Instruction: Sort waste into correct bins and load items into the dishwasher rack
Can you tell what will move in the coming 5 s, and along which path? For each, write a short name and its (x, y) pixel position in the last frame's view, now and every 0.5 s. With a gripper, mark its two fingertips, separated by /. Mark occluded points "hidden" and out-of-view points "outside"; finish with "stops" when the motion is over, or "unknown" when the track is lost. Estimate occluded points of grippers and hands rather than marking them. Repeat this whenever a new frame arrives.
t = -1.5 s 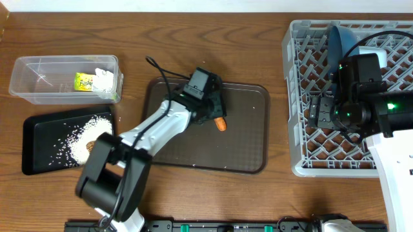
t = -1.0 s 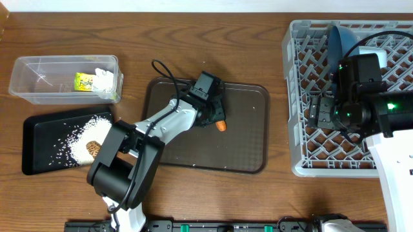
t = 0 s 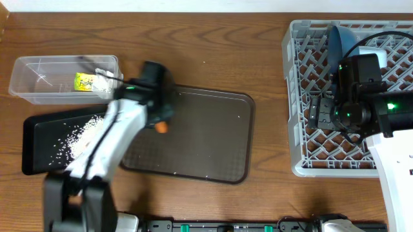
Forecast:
orange carrot: (159, 117) (126, 129) (93, 141) (80, 146) (80, 146) hidden hidden hidden hidden hidden hidden
dark brown serving tray: (187, 133) (187, 133) (186, 133) (186, 133) (186, 133) (187, 133) (190, 132) (197, 130) (201, 128) stops
robot's left gripper: (152, 116)/(158, 114) (86, 129)/(91, 124) (74, 147)/(78, 141) (75, 156)/(86, 140) (84, 138)/(97, 121) (109, 141)/(126, 128) (111, 146)/(128, 133) stops
robot's right gripper: (312, 117)/(346, 122) (312, 117)/(346, 122) (311, 117)/(345, 122) (310, 117)/(345, 122) (277, 113)/(277, 113) (240, 138)/(240, 138) (252, 134)/(252, 134) (259, 117)/(259, 117) (262, 102)/(262, 102) (259, 94)/(259, 94) (259, 90)/(260, 90)

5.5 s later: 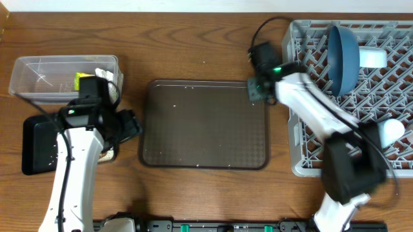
robot's left gripper: (116, 138)/(139, 127) (125, 156)/(157, 151) (115, 155)/(150, 152) (113, 162)/(148, 158) (113, 162)/(148, 158) (113, 162)/(148, 158) (113, 162)/(148, 159) (113, 162)/(148, 159) (113, 162)/(148, 159) (111, 164)/(146, 159) (109, 139)/(144, 137)
robot's right gripper: (253, 89)/(271, 87) (296, 93)/(327, 101) (302, 121)/(335, 128) (306, 148)/(341, 153) (305, 155)/(339, 162) (309, 149)/(344, 152) (309, 128)/(347, 127) (306, 131)/(342, 131) stops

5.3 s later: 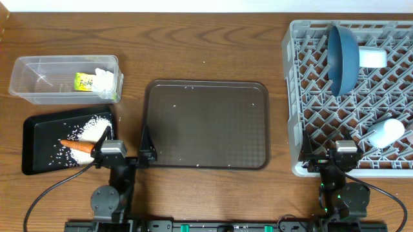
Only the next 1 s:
robot's left gripper: (111, 127)/(146, 127) (119, 132)/(152, 132) (119, 132)/(152, 132)

